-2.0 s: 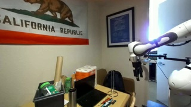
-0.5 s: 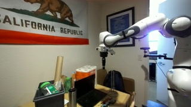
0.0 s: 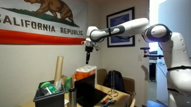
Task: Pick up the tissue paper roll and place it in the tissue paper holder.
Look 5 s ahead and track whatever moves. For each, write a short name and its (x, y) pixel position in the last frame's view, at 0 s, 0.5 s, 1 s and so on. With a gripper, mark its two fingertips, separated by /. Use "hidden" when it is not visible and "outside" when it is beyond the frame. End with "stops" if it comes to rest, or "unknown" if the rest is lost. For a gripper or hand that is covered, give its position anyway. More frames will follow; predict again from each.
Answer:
cardboard tissue roll: (59, 73) (59, 73) (59, 73) (59, 73) (59, 73) (59, 73) (58, 71) (59, 67) (63, 61) (70, 53) (84, 51)
gripper: (87, 61)/(87, 64) (75, 57)/(75, 60) (67, 56)/(67, 59) (63, 55)/(64, 58) (60, 57)/(61, 60) (60, 61)/(61, 63) (61, 60)/(61, 61) (62, 56)/(62, 57) (65, 49)/(66, 49) (73, 42)/(73, 43) (88, 44)/(88, 44)

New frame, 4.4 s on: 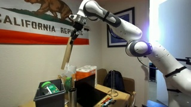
cardboard tissue roll: (67, 53) (82, 51) (96, 49) (109, 48) (114, 48) (113, 50) (111, 53) (110, 55) (109, 56) (109, 57) (109, 58)
gripper: (70, 43)/(70, 43) (85, 43)/(85, 44) (98, 42)/(98, 43) (107, 41)/(107, 41) (112, 41)/(112, 41) (111, 43)/(111, 43) (109, 47)/(109, 47) (108, 49)/(108, 49) (107, 50)/(107, 50) stops

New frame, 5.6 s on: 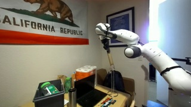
cardboard tissue roll: (111, 59) (111, 59) (110, 60) (110, 60) (110, 61) (110, 61) (110, 62) (109, 62) (109, 63) (108, 64) (107, 65)
gripper: (108, 52)/(108, 52) (108, 52)/(108, 52) (108, 52)/(108, 52) (107, 53)/(107, 53) (107, 54)/(107, 54) (107, 54)/(107, 55) (107, 55)/(107, 55) (107, 55)/(107, 55) (107, 56)/(106, 56) (106, 57)/(106, 57) (105, 58)/(105, 58)

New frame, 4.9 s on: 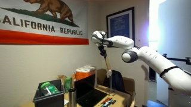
gripper: (105, 58)/(105, 58) (104, 58)/(104, 58) (103, 57)/(101, 59) (103, 56)/(100, 59) (102, 57)/(101, 59) (103, 58)/(103, 58) stops

